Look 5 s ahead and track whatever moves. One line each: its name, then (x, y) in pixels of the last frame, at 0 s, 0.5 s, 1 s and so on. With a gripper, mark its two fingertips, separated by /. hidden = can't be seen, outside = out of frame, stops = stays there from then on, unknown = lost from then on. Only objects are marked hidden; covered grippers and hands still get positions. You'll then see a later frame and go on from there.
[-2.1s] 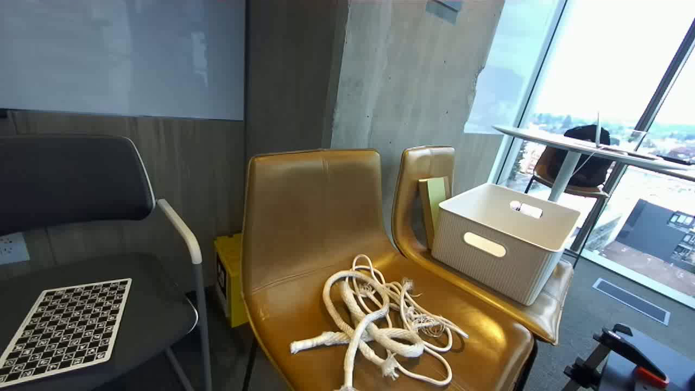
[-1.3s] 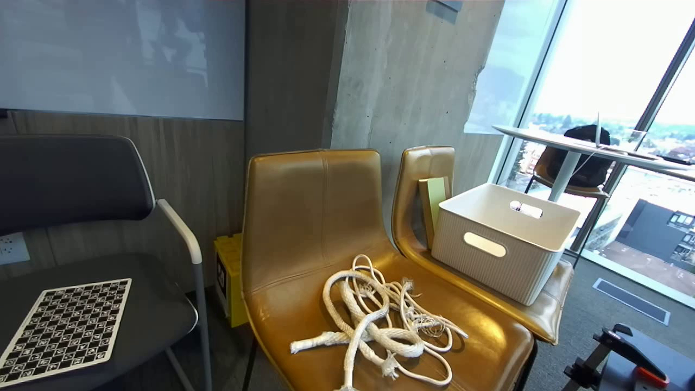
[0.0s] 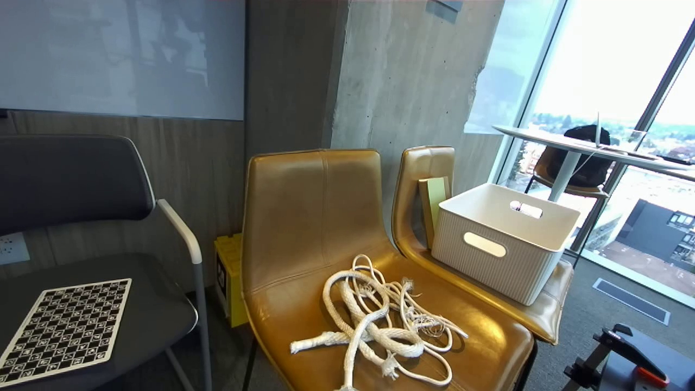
thick twisted white rope: (374, 329) (374, 329) (374, 329) (374, 329) (374, 329) (374, 329) (374, 329) (374, 328) (369, 326) (373, 313) (406, 232)
gripper: outside outside/(691, 227) (658, 216)/(663, 250) (594, 178)/(607, 222) (506, 259)/(522, 311) (433, 275)/(446, 330) (403, 292)/(410, 338) (390, 319)/(395, 360) (390, 323)/(392, 337) (402, 306)/(402, 311) (432, 218)/(432, 223)

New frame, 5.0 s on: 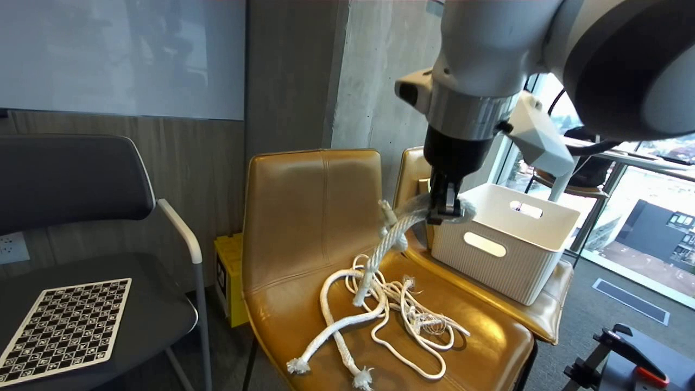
thick twisted white rope: (406, 232) (470, 139) (537, 78) (528, 153) (494, 242) (494, 242) (494, 242) (494, 242) hidden hidden hidden
thick braided white rope: (342, 325) (342, 325) (342, 325) (342, 325) (342, 325) (342, 325) (342, 325) (342, 325) (342, 325) (337, 322) (330, 318)
gripper: (432, 218)/(432, 223) (506, 94)/(505, 98) (565, 61)/(564, 64) (557, 119)/(556, 121) (544, 130)/(547, 139) (513, 162)/(531, 185) (465, 211)/(502, 250) (390, 235)/(424, 270) (344, 317)/(383, 352) (317, 338)/(359, 368) (298, 330)/(342, 357)

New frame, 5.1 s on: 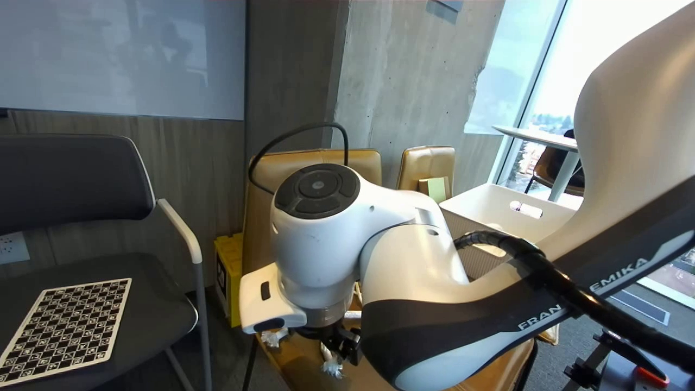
thick braided white rope: (329, 317) (329, 316) (329, 316) (337, 311) (349, 302) (368, 264) (389, 214) (464, 132) (542, 119) (581, 138) (565, 153)
white cable: (400, 301) (400, 301) (400, 301) (406, 303) (413, 305) stops
gripper: (295, 329)/(339, 355) (290, 301)/(333, 326) (306, 301)/(345, 323) (321, 308)/(341, 319) (348, 303)/(352, 306) (362, 271)/(366, 275) (388, 197)/(390, 202) (464, 127)/(465, 131) (542, 112)/(542, 115) (587, 131)/(588, 133) (561, 136)/(563, 138)

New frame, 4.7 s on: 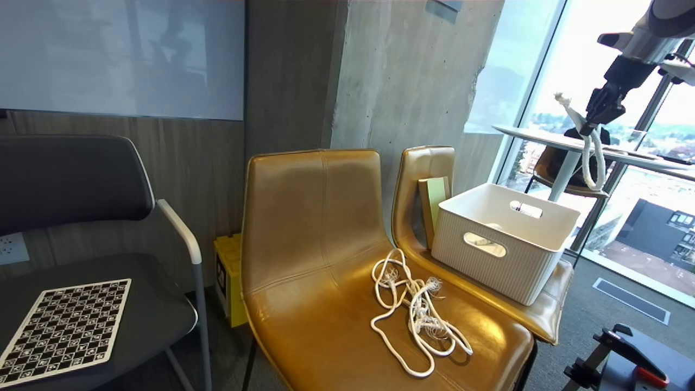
thick braided white rope: (586, 143) (547, 161) (502, 248) (502, 248) (502, 248) hidden hidden hidden hidden hidden (502, 248)
white cable: (415, 301) (415, 301) (415, 301) (415, 301) (415, 301) (415, 301) (415, 301) (414, 302) (422, 290) (443, 247) (469, 212)
gripper: (582, 133)/(584, 134) (547, 142)/(550, 146) (551, 150)/(562, 166) (533, 201)/(559, 233) (510, 258)/(541, 301) (474, 302)/(498, 344) (449, 332)/(465, 373) (445, 345)/(454, 371) (448, 316)/(449, 319) (484, 212)/(485, 214) (537, 71)/(537, 73)

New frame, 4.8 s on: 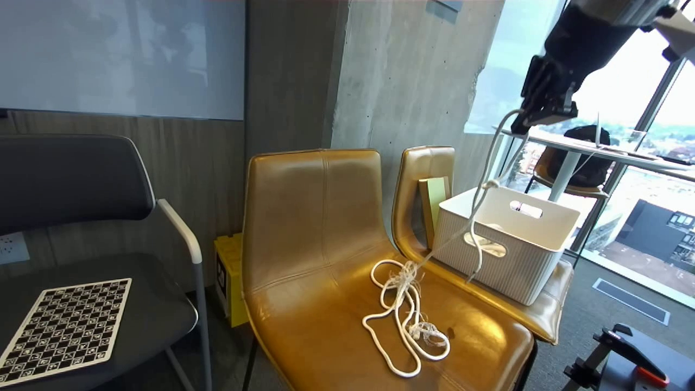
white cable: (456, 222) (487, 198) (519, 174) (539, 162) (533, 178) (523, 202) (495, 241) (488, 251) (485, 255) stops
gripper: (517, 127)/(517, 128) outside/(567, 1) outside outside (604, 5)/(605, 5) (580, 81)/(581, 81) (585, 91)/(590, 94) (568, 99)/(588, 108) (532, 126)/(561, 144) (509, 198)/(546, 225) (485, 206)/(520, 236)

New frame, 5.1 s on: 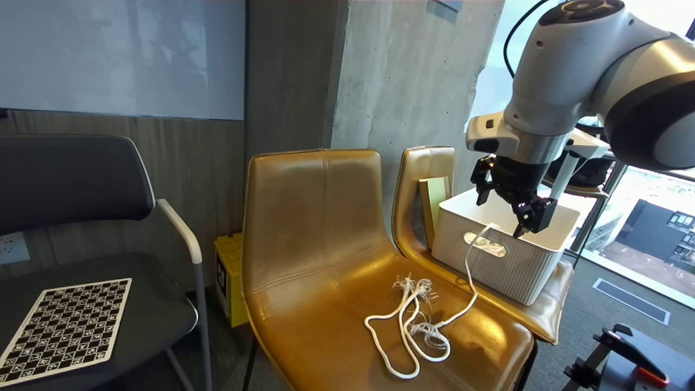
white cable: (484, 256) (484, 256) (484, 256) (483, 252) (480, 245) (479, 233) (510, 165) (546, 134) (528, 172) (526, 195) (502, 230)
gripper: (482, 204)/(516, 233) (471, 223)/(502, 249) (467, 228)/(496, 253) (473, 223)/(493, 240) (479, 233)/(483, 237) (487, 176)/(488, 177) (529, 83)/(529, 84) (573, 35)/(574, 36) (554, 105)/(554, 105) (543, 139)/(544, 140) (533, 145)/(547, 153)

